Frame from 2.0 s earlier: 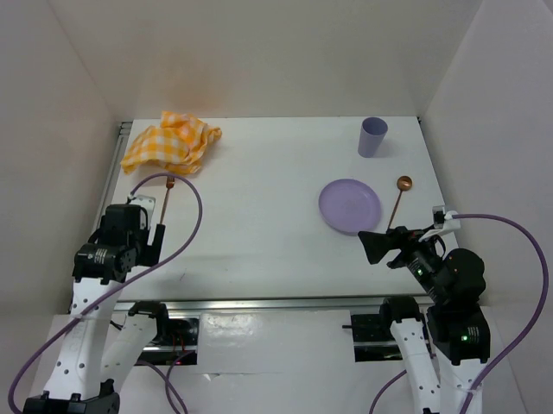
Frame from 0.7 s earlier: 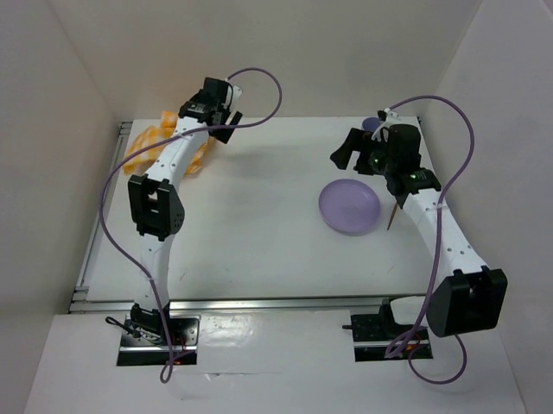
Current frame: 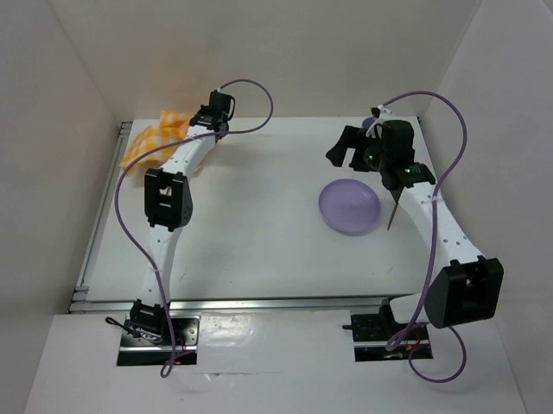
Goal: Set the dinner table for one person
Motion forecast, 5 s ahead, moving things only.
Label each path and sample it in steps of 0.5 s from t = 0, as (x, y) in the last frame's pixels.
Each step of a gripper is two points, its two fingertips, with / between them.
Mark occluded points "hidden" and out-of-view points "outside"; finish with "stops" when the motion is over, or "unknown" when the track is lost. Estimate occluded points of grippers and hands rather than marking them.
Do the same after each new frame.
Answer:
yellow checkered cloth: (170, 144) (226, 132) (276, 163) (248, 236) (240, 239) (236, 235) (234, 232) stops
purple plate: (349, 206) (349, 206) (349, 206) (349, 206) (349, 206) (349, 206) (352, 205) (358, 204) (365, 204) stops
robot's left gripper: (196, 133)/(196, 133) (230, 83)/(230, 83) (216, 121)/(216, 121) (195, 177)/(195, 177) (202, 177)/(202, 177) (195, 175)/(195, 175) (189, 168)/(189, 168) (194, 171)/(194, 171) stops
robot's right gripper: (328, 154)/(352, 157) (332, 169)/(357, 172) (339, 175)/(366, 175) (328, 195)/(352, 197) (309, 203)/(328, 204) (314, 220)/(314, 220) (321, 215)/(321, 215) (315, 207)/(331, 208) (296, 187)/(313, 188) (301, 195)/(322, 198) (307, 193)/(307, 193)

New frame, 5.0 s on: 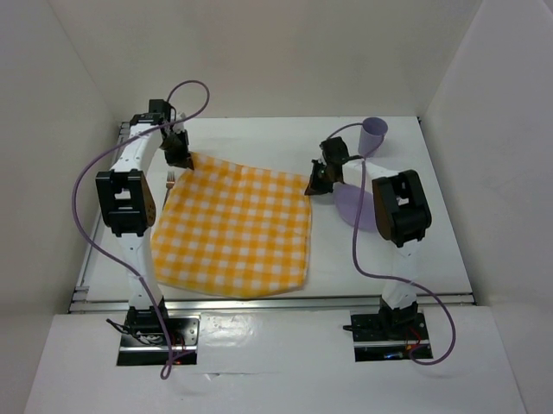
yellow checkered cloth: (233, 229) (255, 210) (266, 205) (265, 207) stops
purple plate: (365, 204) (366, 203) (366, 203) (366, 203) (366, 203) (366, 203) (366, 203) (366, 203) (366, 202) (363, 197) (371, 180)
robot's left gripper: (194, 168)/(194, 168) (177, 146)/(177, 146) (178, 167)/(178, 167) (198, 154)/(198, 154) (207, 157)/(207, 157) (209, 150)/(211, 151) (184, 137)/(207, 143) (208, 214)/(226, 227) stops
robot's right gripper: (307, 193)/(307, 193) (344, 154)/(344, 154) (358, 159)/(358, 159) (326, 155)/(326, 155) (322, 149)/(322, 149) (321, 155)/(324, 155) (316, 164)/(328, 166) (365, 207)/(380, 219) (370, 214)/(380, 229) (371, 220)/(374, 225) (385, 209)/(385, 209)

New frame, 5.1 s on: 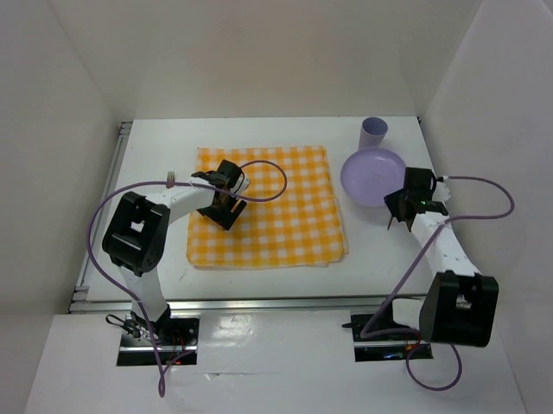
purple plate: (373, 177) (323, 168) (268, 199) (263, 205) (263, 209) (262, 214) stops
copper fork: (166, 199) (166, 199) (166, 199) (166, 199) (166, 199) (166, 199) (166, 199) (166, 200) (166, 200) (183, 200) (212, 216)
robot's left gripper: (206, 215)/(225, 228) (207, 200)/(227, 213) (142, 173)/(168, 175) (144, 202)/(167, 204) (141, 204)/(165, 205) (146, 211)/(166, 213) (148, 210)/(167, 212) (165, 203)/(167, 203) (167, 204)/(167, 204) (191, 194)/(191, 194) (211, 219)/(211, 219)
robot's right gripper: (389, 203)/(389, 203) (335, 172)/(335, 172) (295, 205)/(295, 205) (290, 207)/(290, 207) (292, 208)/(292, 208) (289, 215)/(289, 215) (279, 210)/(297, 212) (282, 185)/(301, 186) (296, 174)/(317, 177) (315, 185)/(336, 190) (321, 187)/(341, 193)

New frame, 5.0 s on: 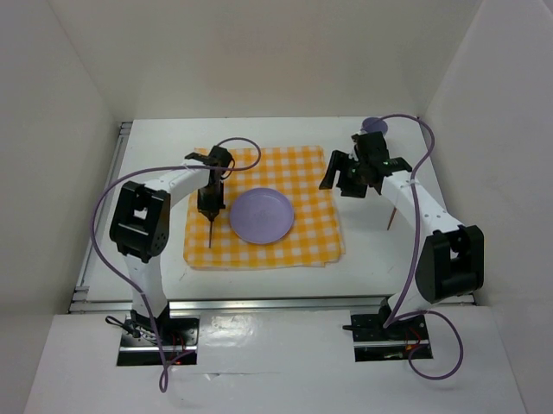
copper spoon: (398, 200) (398, 200) (398, 200) (398, 200) (400, 201) (403, 196) (348, 204) (308, 210) stops
robot's left gripper: (211, 219)/(211, 219) (210, 218)/(217, 218) (204, 207)/(226, 208) (190, 181)/(213, 181) (181, 183)/(203, 183) (176, 182)/(199, 181) (167, 181)/(190, 180) (166, 183)/(189, 182) stops
robot's right gripper: (321, 187)/(341, 193) (329, 189)/(352, 198) (367, 185)/(390, 199) (387, 200)/(409, 214) (395, 213)/(395, 213) (406, 204)/(406, 204) (318, 199)/(318, 199) (310, 223)/(310, 223) (307, 222)/(313, 223) (313, 182)/(334, 185) (382, 127)/(399, 136)

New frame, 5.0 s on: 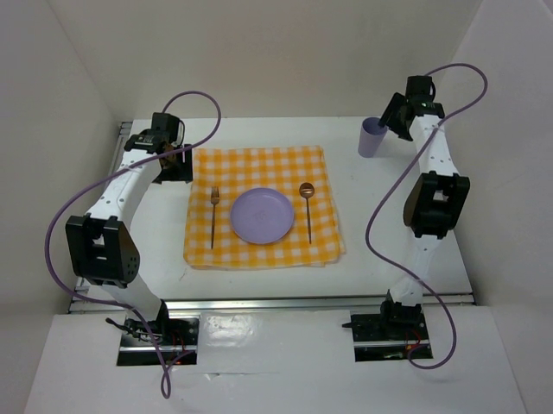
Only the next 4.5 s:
purple cup: (372, 137) (372, 137) (372, 137) (358, 135) (292, 154) (297, 160) stops
robot's left gripper: (162, 182)/(186, 181) (161, 182)/(185, 182) (161, 183)/(185, 182) (162, 184)/(185, 184) (162, 184)/(186, 184) (163, 185)/(186, 185) (163, 186)/(186, 186) (138, 188)/(162, 186) (106, 238)/(132, 235) (103, 237)/(130, 234)
robot's right gripper: (381, 126)/(398, 135) (384, 131)/(391, 135) (385, 138)/(386, 138) (374, 130)/(374, 130) (306, 146)/(306, 146) (303, 153)/(313, 152) (303, 133)/(330, 134) (364, 167)/(393, 178) (370, 202)/(393, 218) (370, 212)/(393, 231)

